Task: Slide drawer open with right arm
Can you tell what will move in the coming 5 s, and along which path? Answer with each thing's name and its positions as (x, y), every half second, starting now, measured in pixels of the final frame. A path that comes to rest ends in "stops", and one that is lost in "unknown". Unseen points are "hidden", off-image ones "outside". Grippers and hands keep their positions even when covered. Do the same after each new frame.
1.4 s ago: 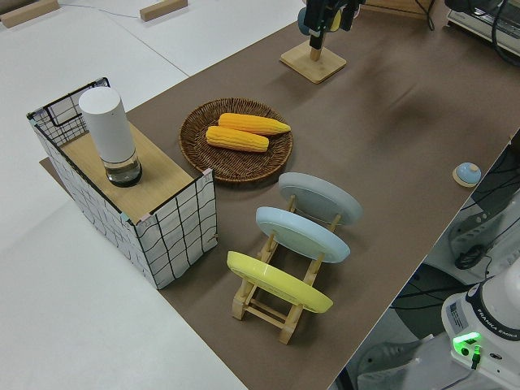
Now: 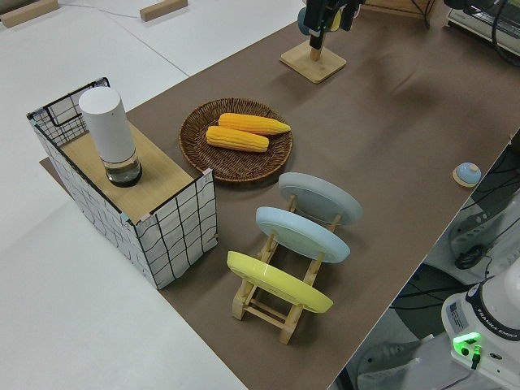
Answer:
wooden drawer: hidden hidden hidden (404, 1) (411, 2) (415, 3) stops

